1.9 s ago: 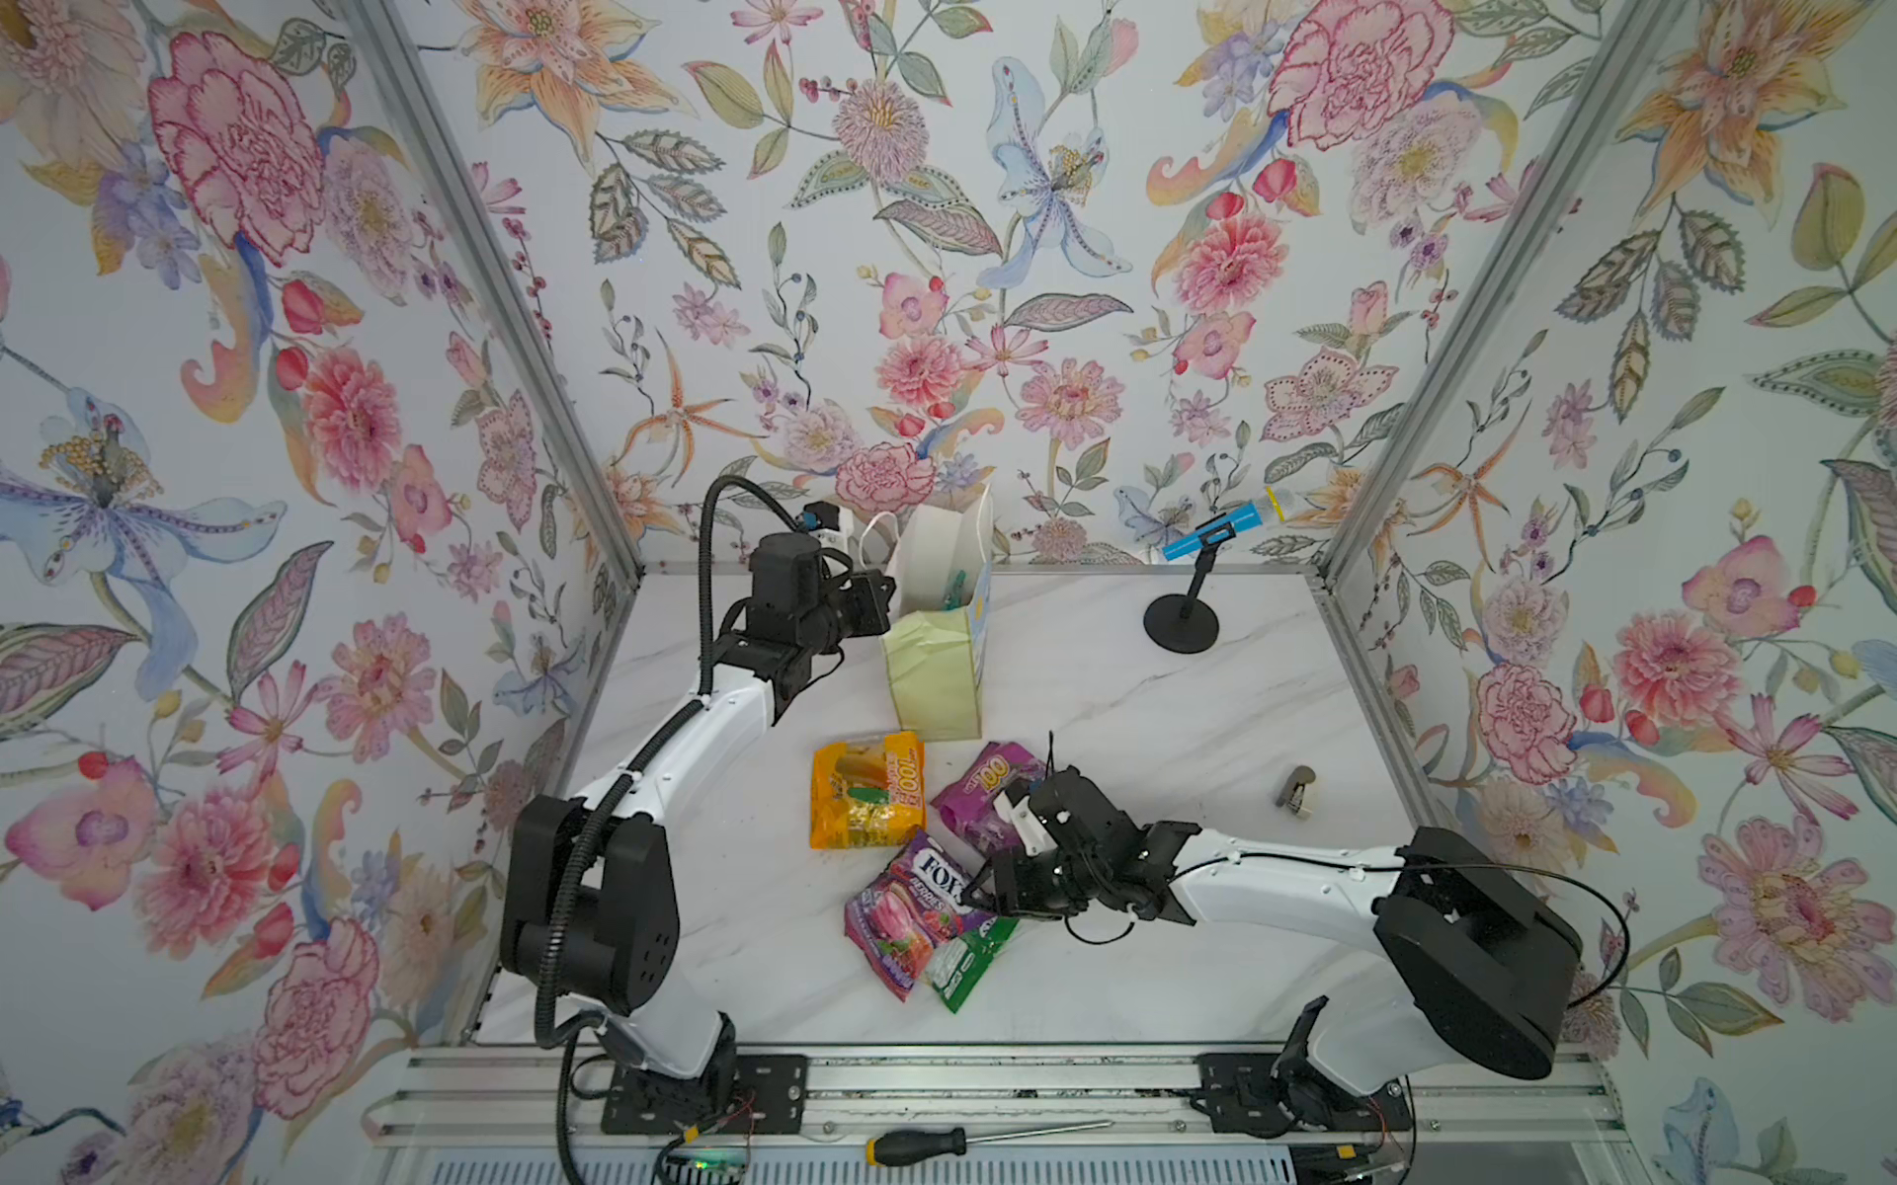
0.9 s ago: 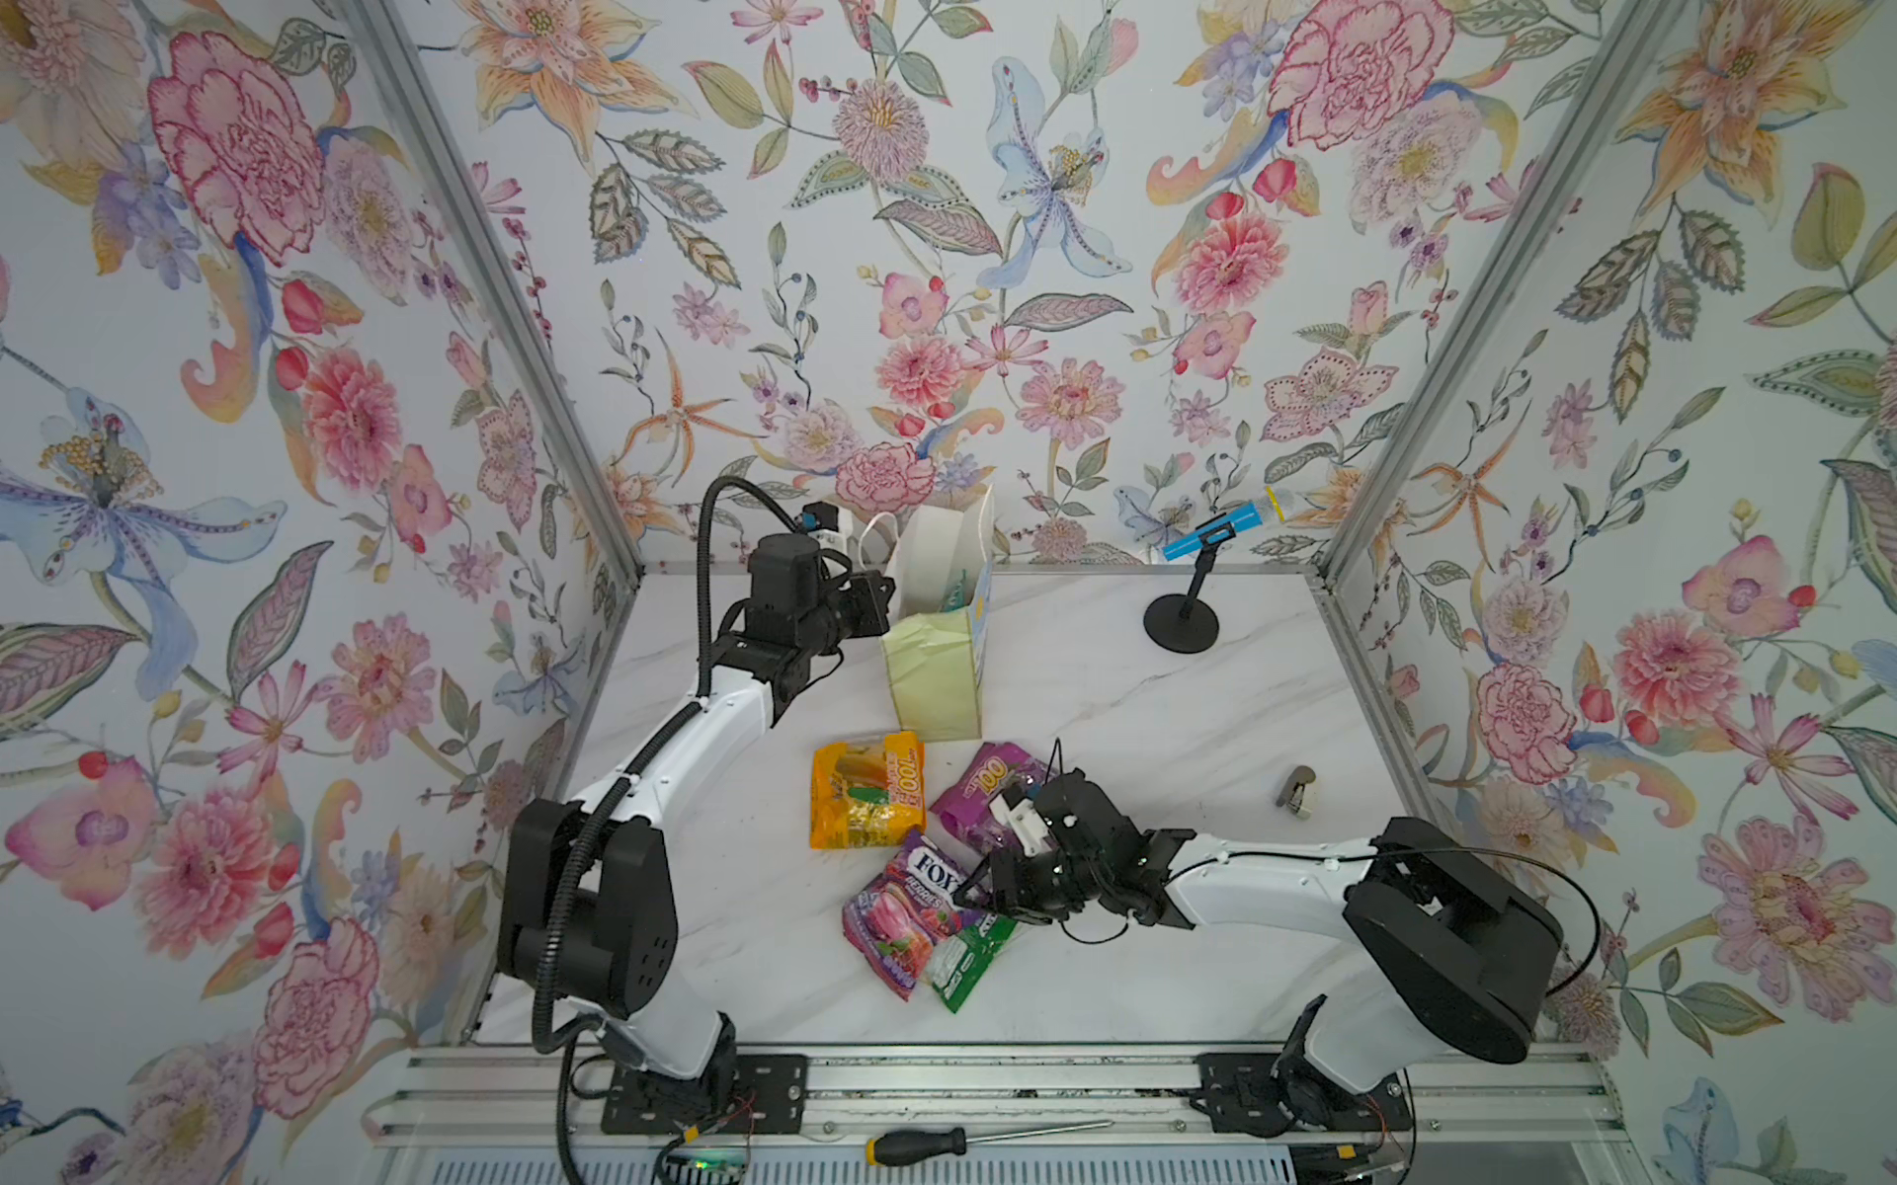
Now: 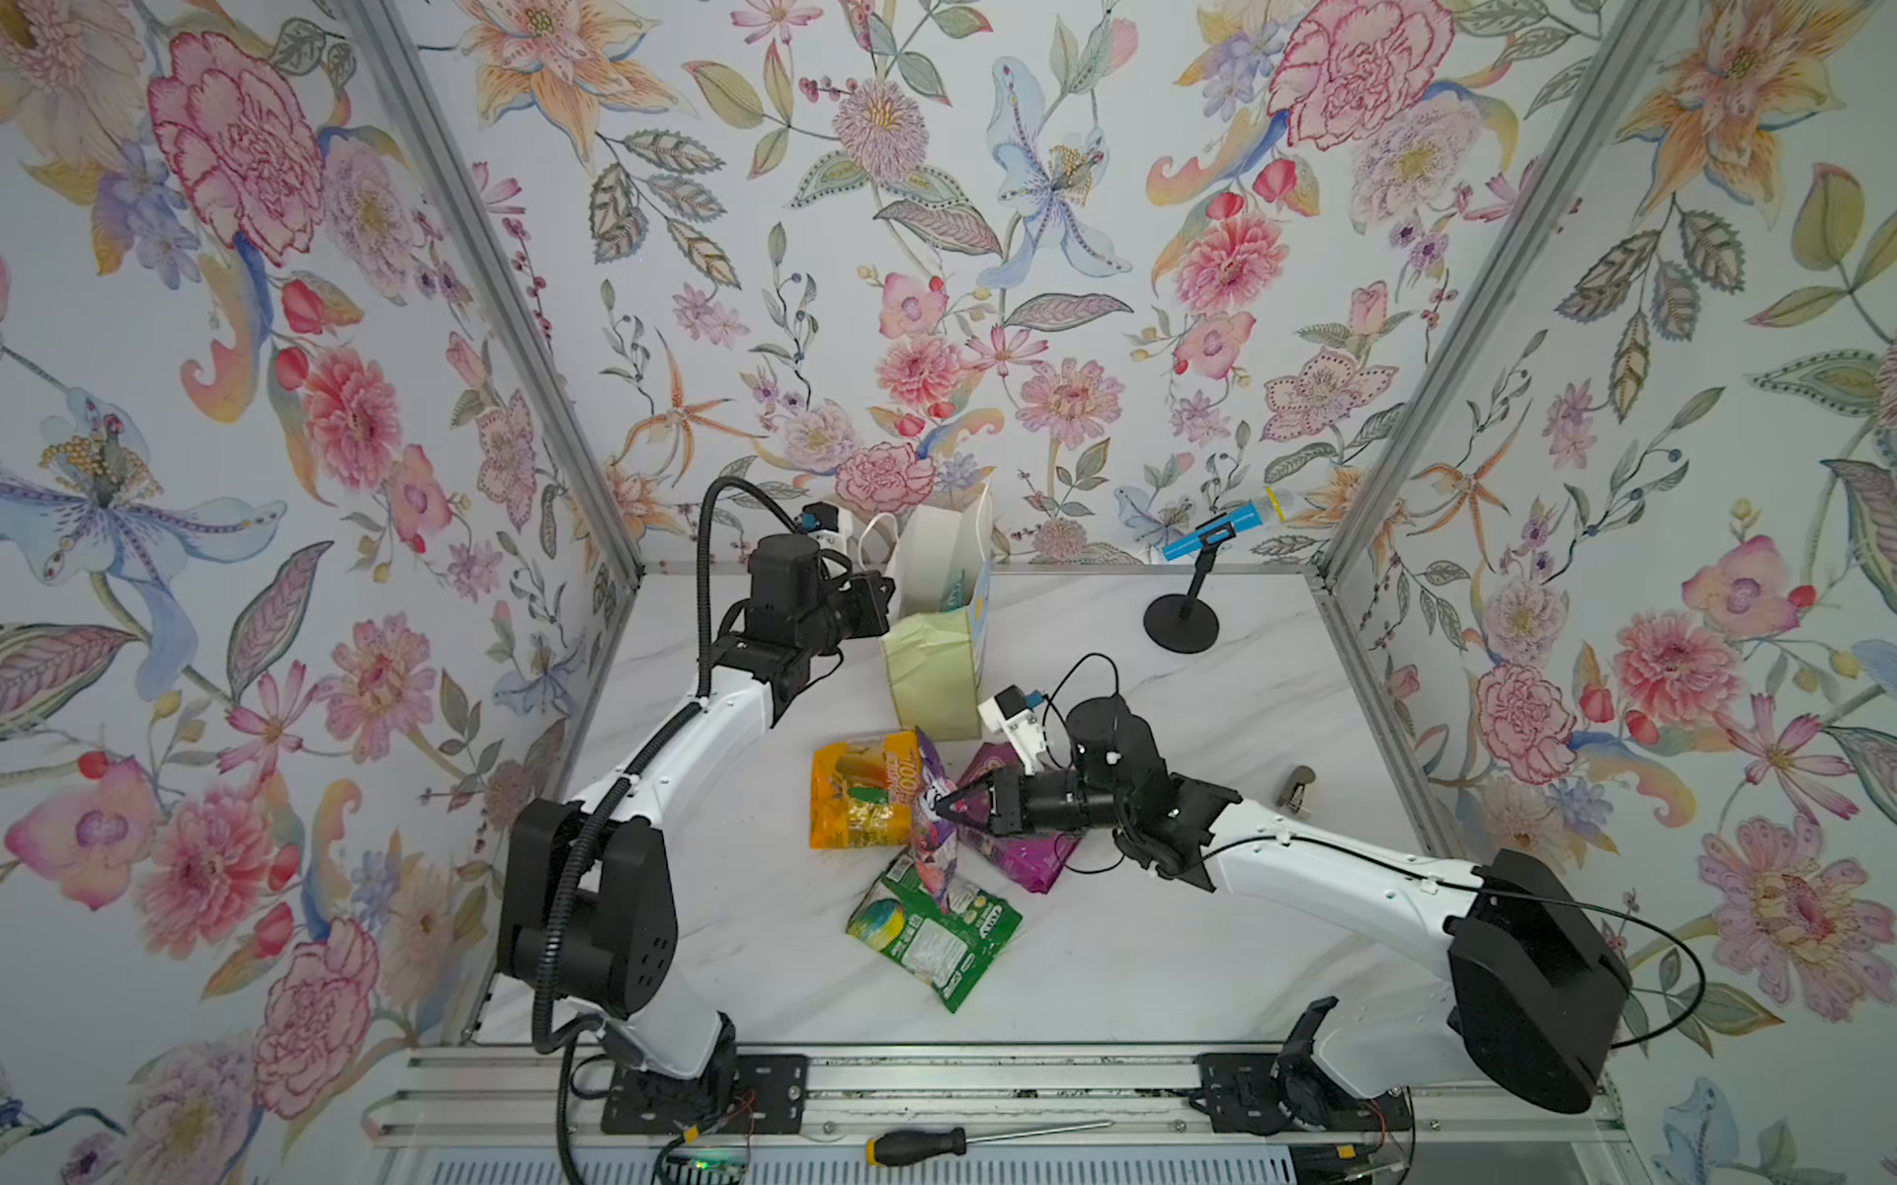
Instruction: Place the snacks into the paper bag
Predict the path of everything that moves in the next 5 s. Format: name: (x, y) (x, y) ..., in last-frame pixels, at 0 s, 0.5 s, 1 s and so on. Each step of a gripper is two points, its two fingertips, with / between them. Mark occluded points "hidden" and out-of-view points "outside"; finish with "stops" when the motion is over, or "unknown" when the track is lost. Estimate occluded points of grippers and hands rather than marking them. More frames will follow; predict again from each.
pink and purple Fox's candy packet: (931, 821) (1032, 675) (1000, 551) (921, 504) (917, 512) (915, 546) (918, 580) (926, 617) stops
robot's right gripper: (938, 808)/(939, 808) (1040, 658)/(1041, 658) (1012, 528)/(1013, 528) (920, 467)/(921, 466) (921, 493)/(922, 493) (921, 505)/(922, 505) (913, 530)/(918, 529) (956, 536)/(981, 533) (1006, 687)/(1029, 684) (1007, 882)/(1033, 884) (1003, 924)/(1031, 928)

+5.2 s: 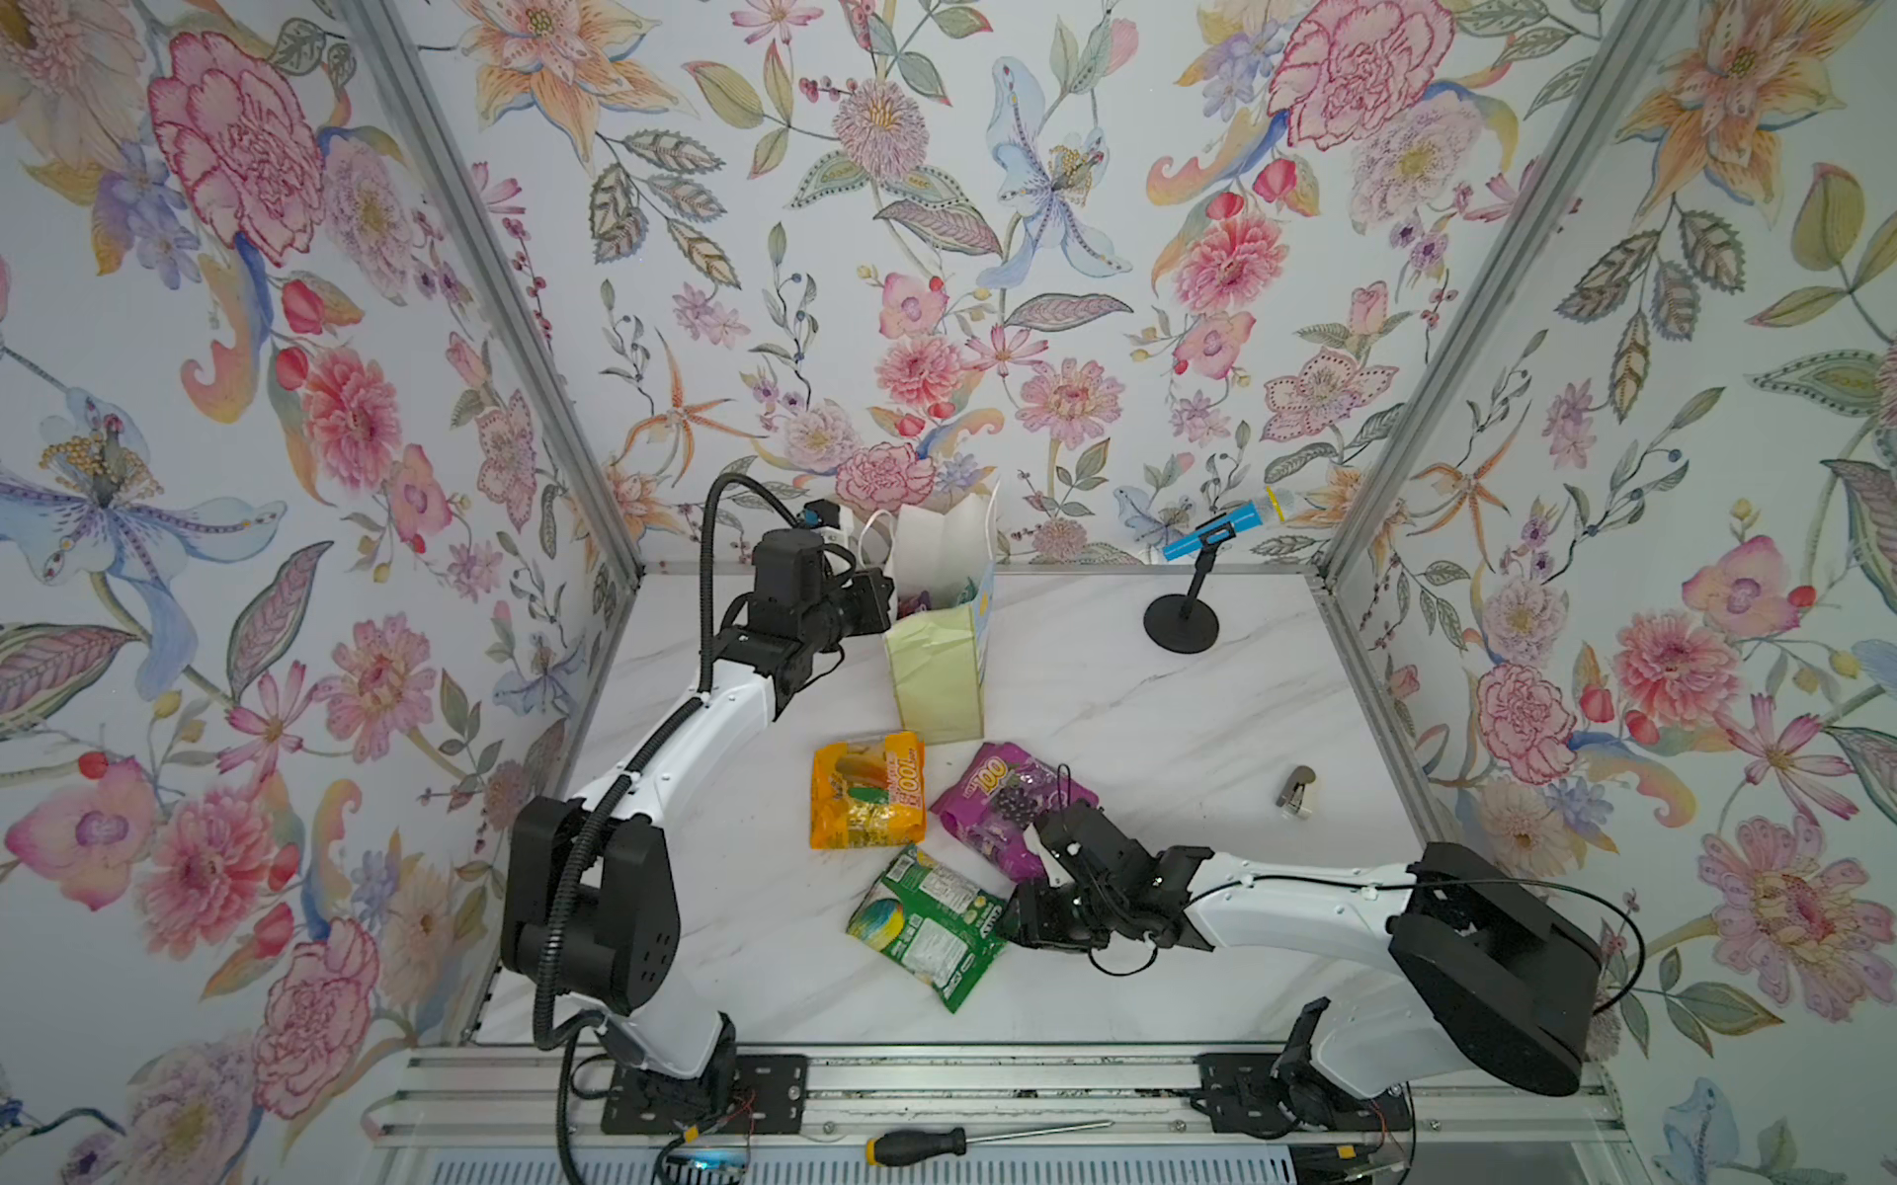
green snack packet: (934, 924) (923, 921) (915, 916) (940, 883) (1023, 738) (1067, 619) (1039, 574) (987, 519) (956, 514) (967, 536) (934, 557)
robot's right gripper: (996, 930)/(1024, 934) (975, 925)/(1003, 929) (958, 898)/(965, 899) (962, 846)/(964, 846) (1049, 706)/(1051, 706) (1096, 593)/(1099, 593) (1063, 537)/(1064, 537) (1005, 477)/(1006, 476) (967, 481)/(968, 481) (967, 490)/(968, 489) (929, 510)/(930, 510)

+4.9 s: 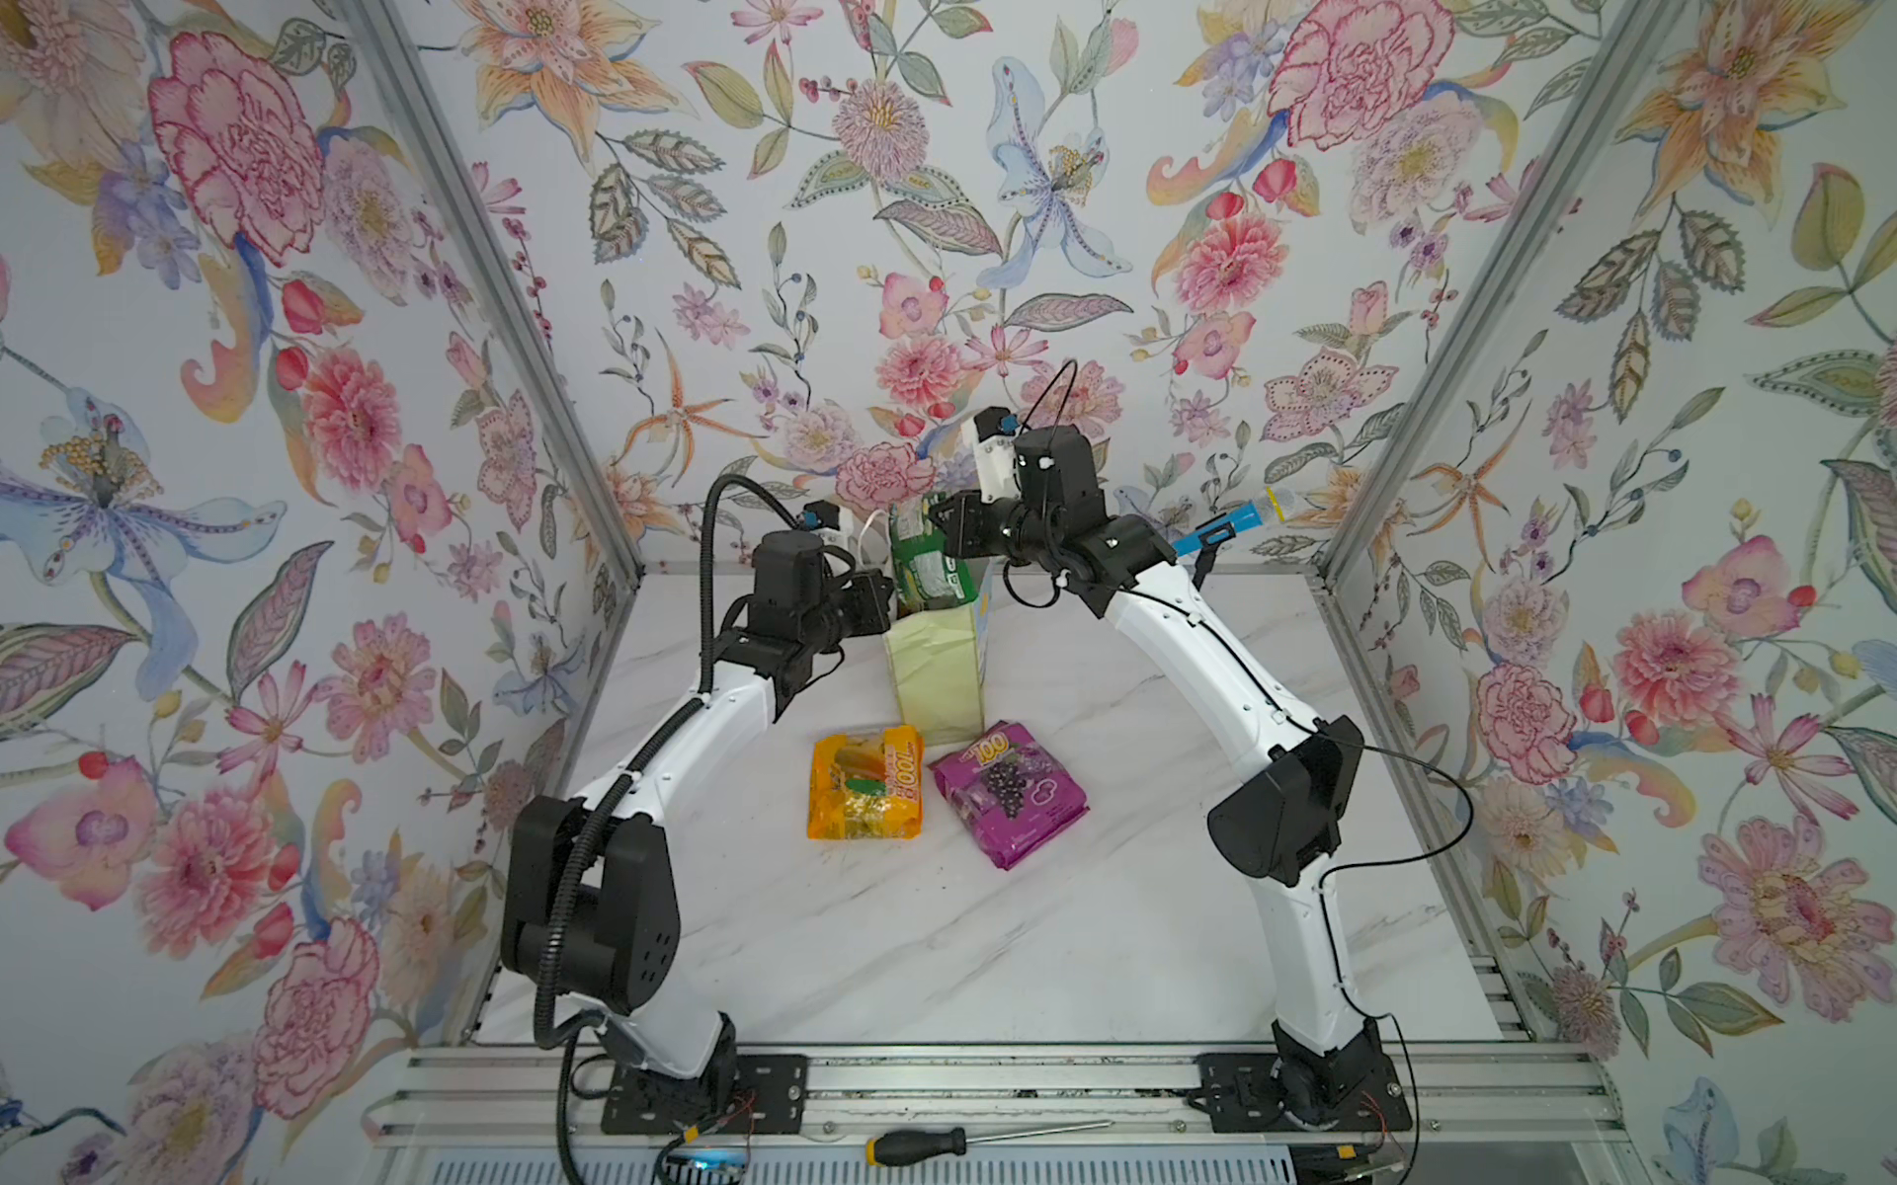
green snack packet: (934, 557) (936, 587) (939, 631) (938, 631) (937, 631) (937, 628) stops
robot's right gripper: (931, 511)/(932, 511) (938, 513)/(950, 514) (956, 499)/(980, 500) (1013, 616)/(1046, 614) (953, 738)/(980, 736) (918, 743)/(938, 743) (915, 746)/(935, 746) (921, 748)/(938, 750) (923, 749)/(939, 751) (927, 750)/(930, 751) (920, 746)/(921, 746)

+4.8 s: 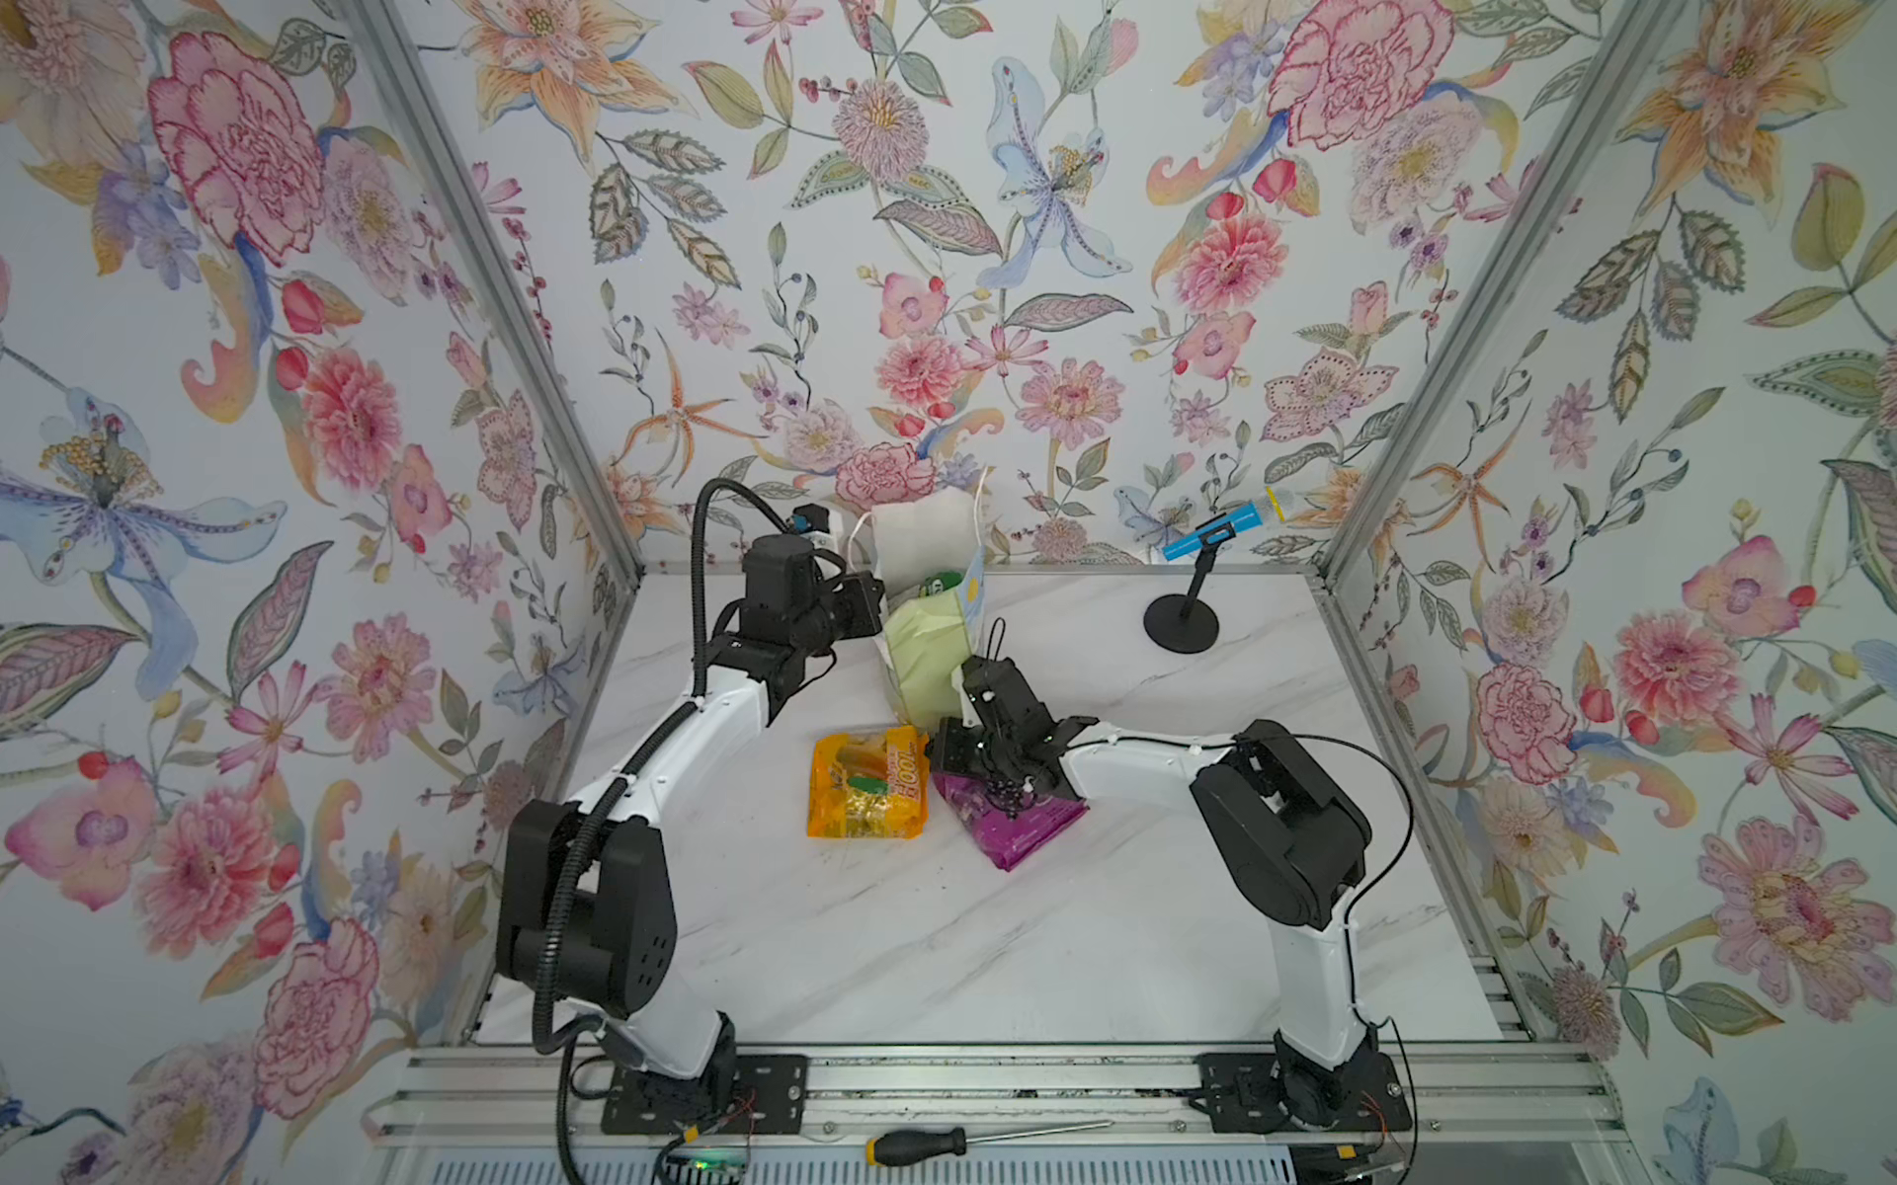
orange snack packet: (868, 782) (882, 772) (896, 762) (926, 732) (989, 732) (1020, 746) (972, 735) (1031, 767) (1053, 773) stops
robot's right gripper: (925, 750)/(926, 750) (902, 724)/(903, 724) (900, 717)/(901, 717) (927, 665)/(928, 665) (991, 667)/(991, 667) (1040, 691)/(1040, 691) (980, 675)/(981, 676) (1089, 714)/(1090, 715) (1085, 744)/(1104, 760) (1110, 740)/(1138, 758) (1105, 764)/(1106, 765)

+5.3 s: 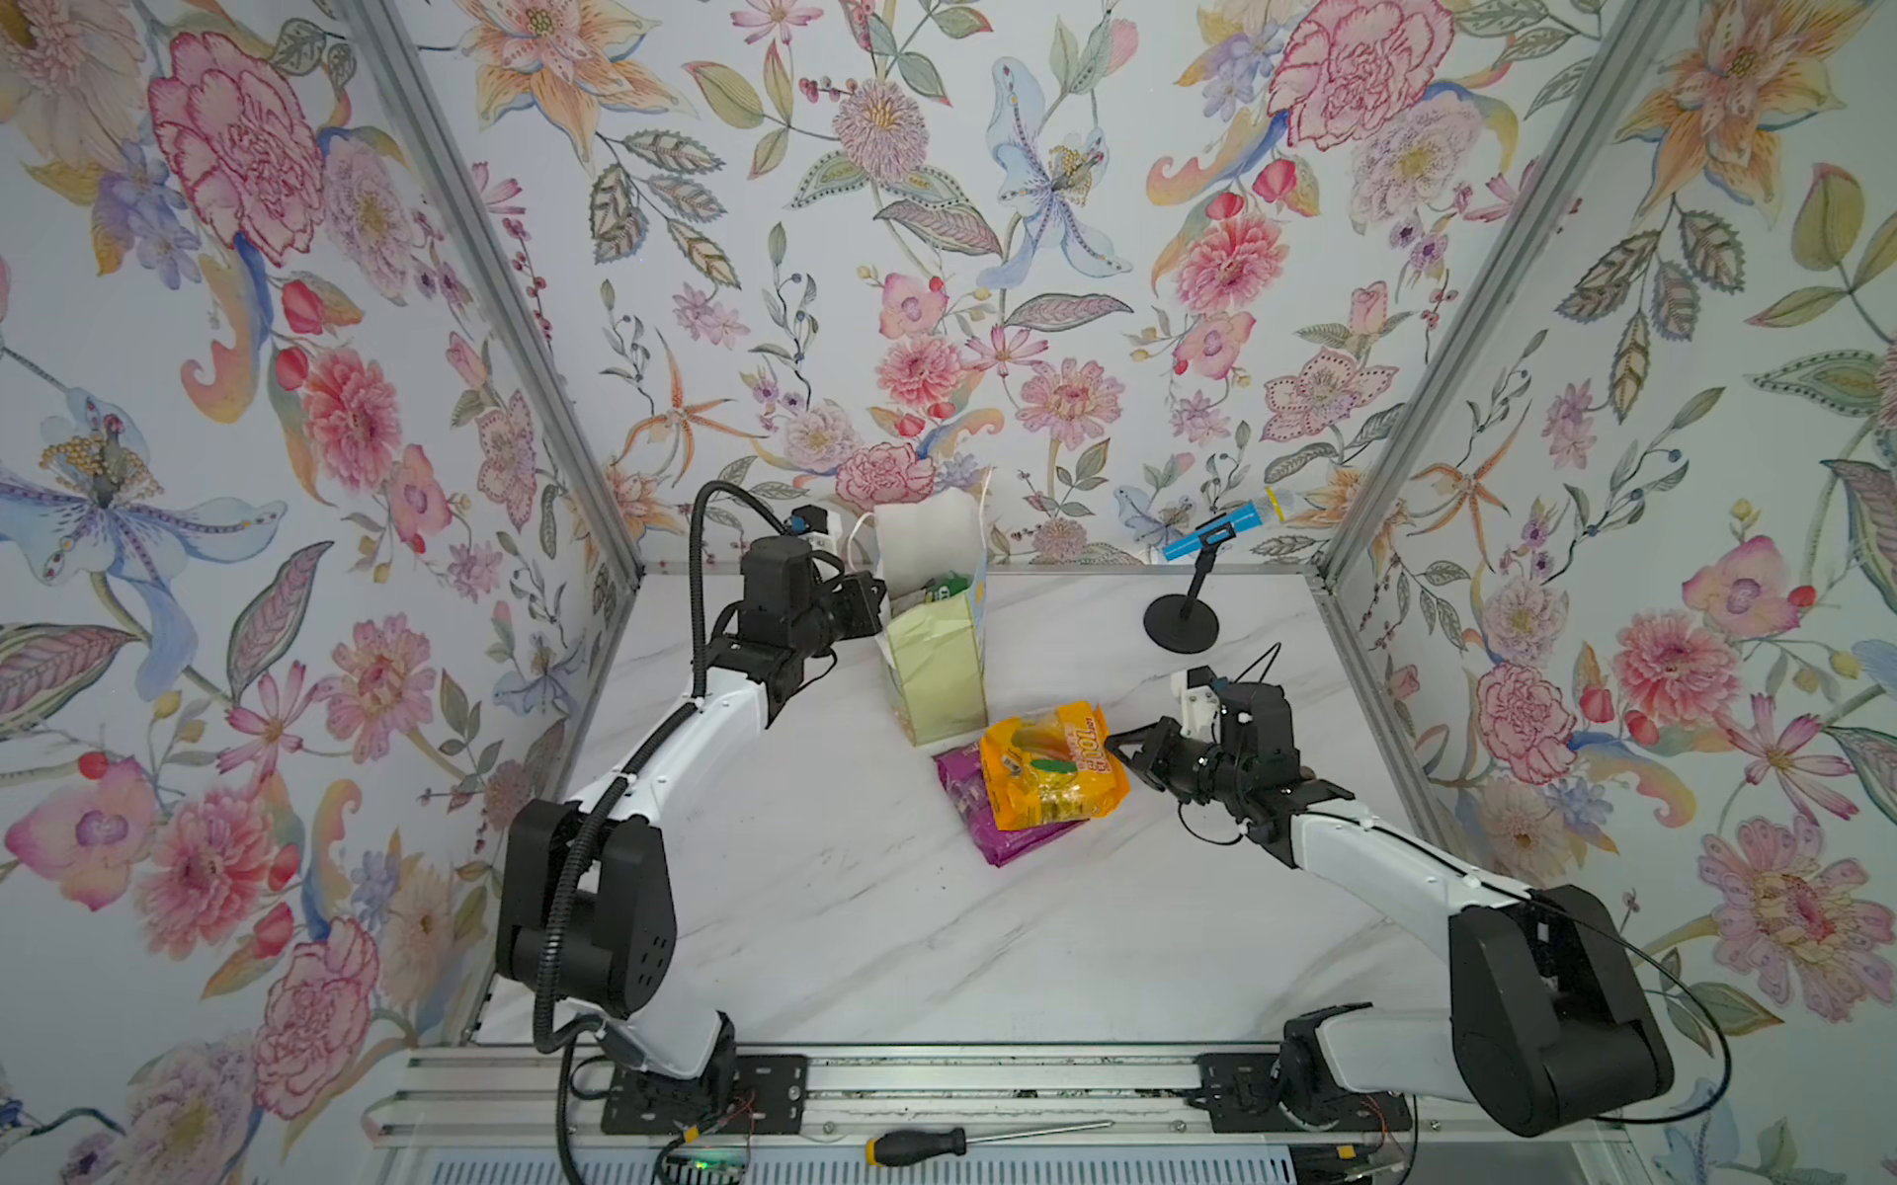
orange snack packet: (1052, 767) (1019, 642) (985, 536) (946, 558) (913, 587) stops
robot's right gripper: (1107, 741)/(1108, 741) (1089, 568)/(1090, 568) (997, 457)/(997, 457) (946, 416)/(946, 416) (947, 409)/(948, 409) (912, 508)/(916, 508) (898, 571)/(911, 569) (916, 535)/(940, 533) (1048, 651)/(1078, 655) (1088, 824)/(1115, 842) (1084, 821)/(1107, 842)

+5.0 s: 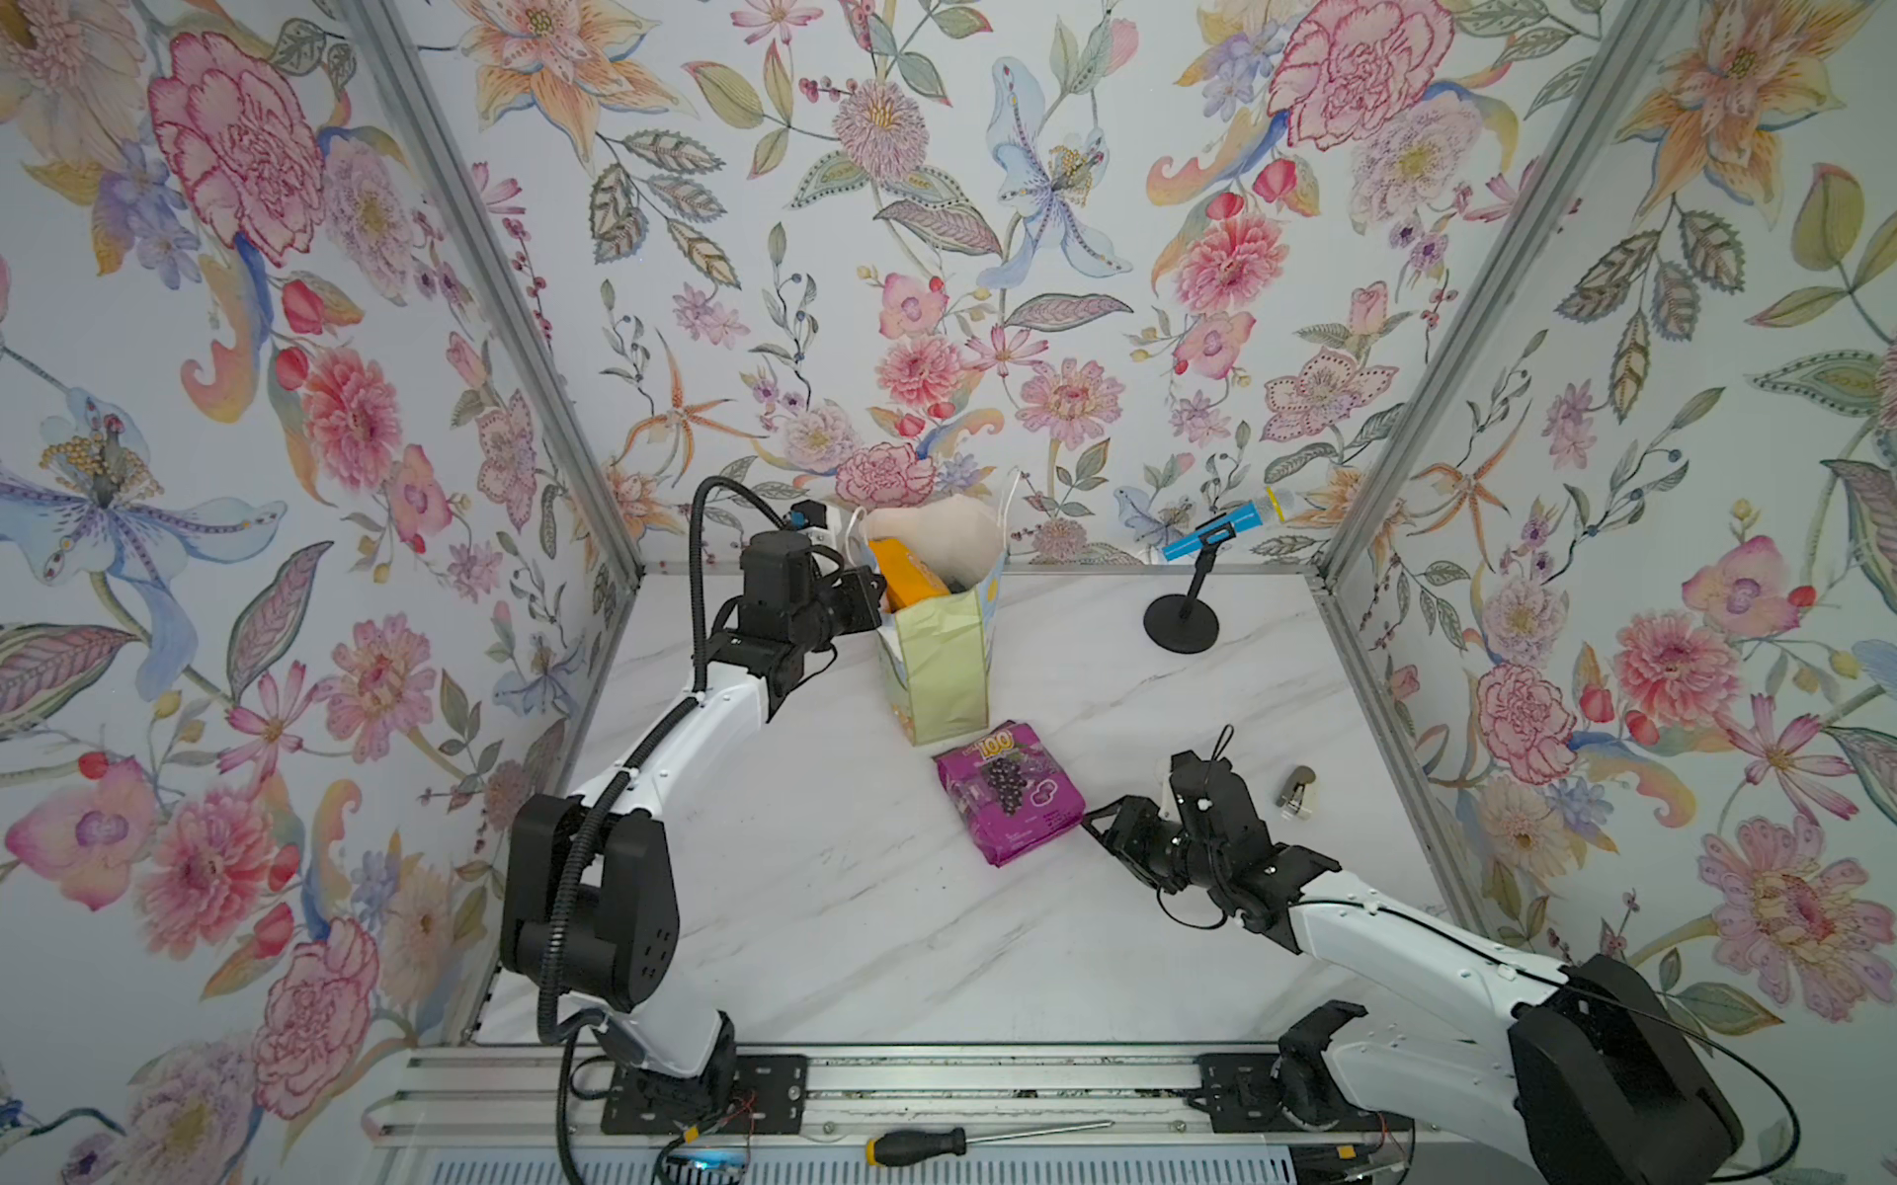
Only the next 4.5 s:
purple grape snack packet: (1008, 794) (1008, 794) (1008, 794) (1008, 794) (1007, 793) (1005, 783) (1019, 737) (1033, 650) (986, 526) (925, 483)
robot's right gripper: (1084, 821)/(1106, 840) (1081, 822)/(1097, 837) (1078, 824)/(1093, 837) (1080, 815)/(1094, 828) (1075, 814)/(1086, 824) (1076, 810)/(1076, 810) (1083, 690)/(1084, 691) (1051, 597)/(1052, 597) (997, 444)/(998, 444) (928, 421)/(929, 421)

